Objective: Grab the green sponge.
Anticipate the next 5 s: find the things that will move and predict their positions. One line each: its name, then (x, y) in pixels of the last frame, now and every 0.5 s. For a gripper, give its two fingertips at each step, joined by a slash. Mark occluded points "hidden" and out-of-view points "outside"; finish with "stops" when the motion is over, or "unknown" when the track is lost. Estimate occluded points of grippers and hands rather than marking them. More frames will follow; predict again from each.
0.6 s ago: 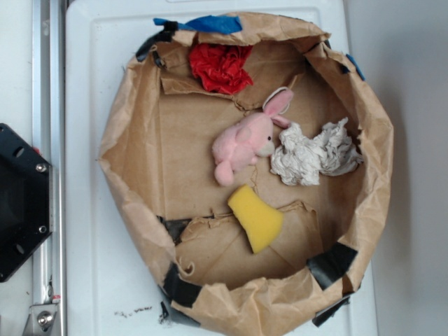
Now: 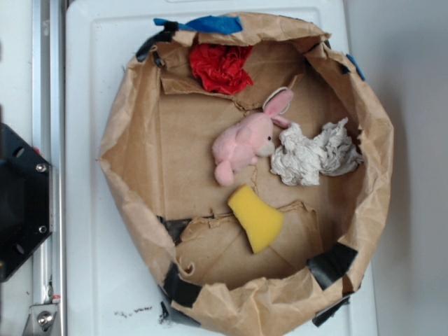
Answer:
yellow sponge: (256, 218) (256, 218) (256, 218) (256, 218) (256, 218) (255, 220) (249, 227) (241, 229) (244, 230) (251, 205) (272, 141)
robot's right gripper: (15, 153)/(11, 271) (135, 179)/(106, 284) (241, 145)/(208, 228) (282, 154)/(245, 229) (282, 155)/(246, 229) (284, 140)/(253, 199) (265, 165)/(233, 217) (251, 187)/(215, 237) (259, 199)/(236, 234) (256, 169)/(239, 201) (250, 91)/(245, 128)

